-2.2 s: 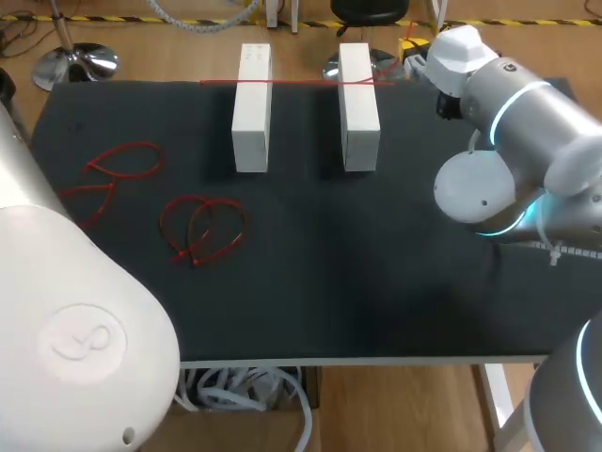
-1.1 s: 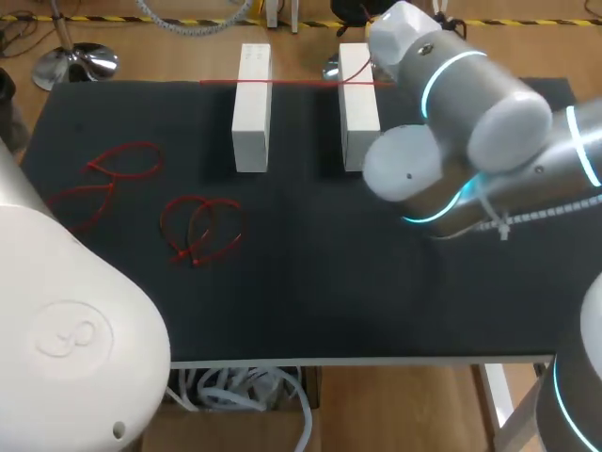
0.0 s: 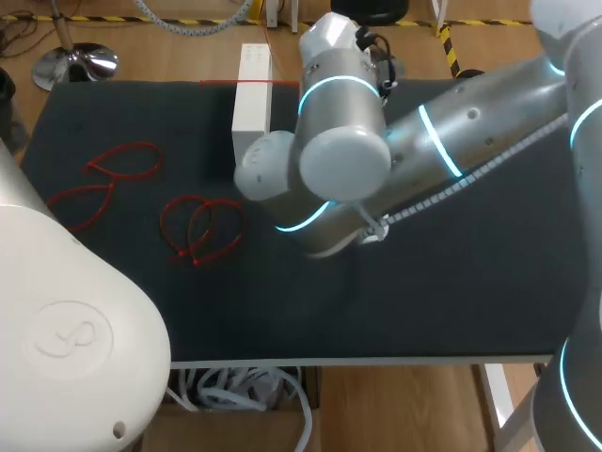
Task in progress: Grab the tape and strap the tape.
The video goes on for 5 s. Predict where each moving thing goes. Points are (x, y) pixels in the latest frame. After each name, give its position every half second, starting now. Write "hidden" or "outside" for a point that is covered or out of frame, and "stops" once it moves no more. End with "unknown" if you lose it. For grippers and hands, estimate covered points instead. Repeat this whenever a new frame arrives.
red zip tie: (280, 68) (275, 66) (271, 64) hidden hidden hidden (299, 38) stops
robot's right gripper: (347, 29) (328, 30) (321, 31) (308, 33) (309, 31) (312, 33) (308, 33) (299, 29) (302, 29) (295, 24) (290, 26)

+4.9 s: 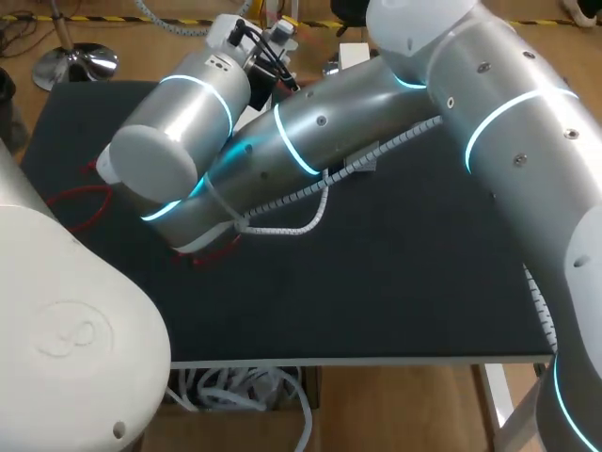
robot's right gripper: (290, 25) (293, 26) (295, 25) (291, 24) (289, 23) (286, 22) (281, 23) (277, 21) (274, 19) (270, 16) (270, 15)

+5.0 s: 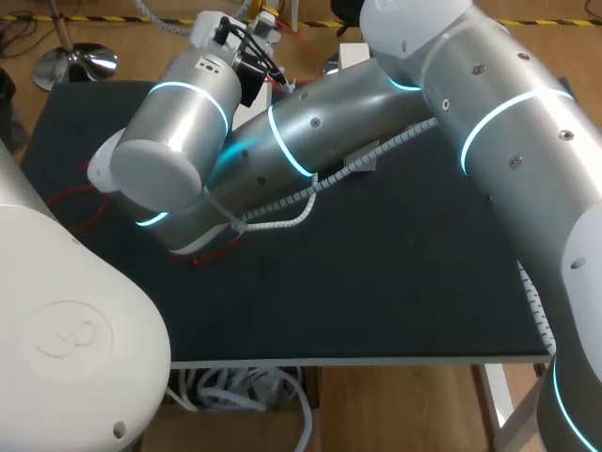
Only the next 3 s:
red zip tie: (295, 36) (295, 37) (292, 36) (288, 36) (276, 31) (264, 25) (259, 21)
robot's right gripper: (270, 15) (271, 17) (270, 19) (262, 19) (269, 22) (284, 30) (280, 40)

